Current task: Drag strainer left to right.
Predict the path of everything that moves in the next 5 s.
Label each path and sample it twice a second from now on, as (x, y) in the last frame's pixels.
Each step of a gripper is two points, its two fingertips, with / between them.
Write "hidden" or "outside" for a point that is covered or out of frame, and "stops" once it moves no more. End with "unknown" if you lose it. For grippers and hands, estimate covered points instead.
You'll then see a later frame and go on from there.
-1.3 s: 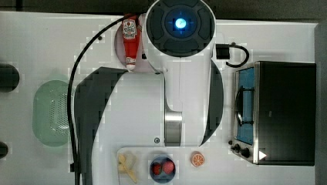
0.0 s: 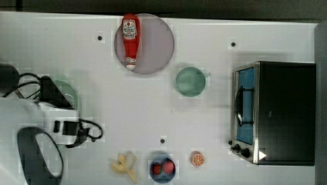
green oval strainer: (57, 113) (57, 113) (57, 113) (58, 113) (67, 113) (71, 111) (87, 109) (114, 106) (139, 103) (155, 105) (156, 105)
gripper: (82, 129)/(63, 105) (55, 131)/(46, 106) (62, 119)/(60, 95) (77, 122)/(76, 100) (85, 123)/(85, 102) (88, 121)/(88, 100) (104, 122)/(106, 102) (127, 114)/(130, 94) (155, 111)/(157, 91) (168, 114)/(170, 94) (172, 112)/(171, 92)

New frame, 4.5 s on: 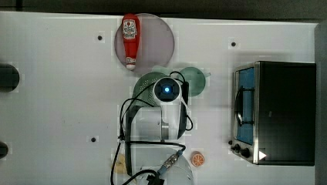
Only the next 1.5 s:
gripper: (168, 114)/(170, 94) (172, 112)/(171, 92) (159, 107)/(149, 86) (169, 75)/(147, 54)

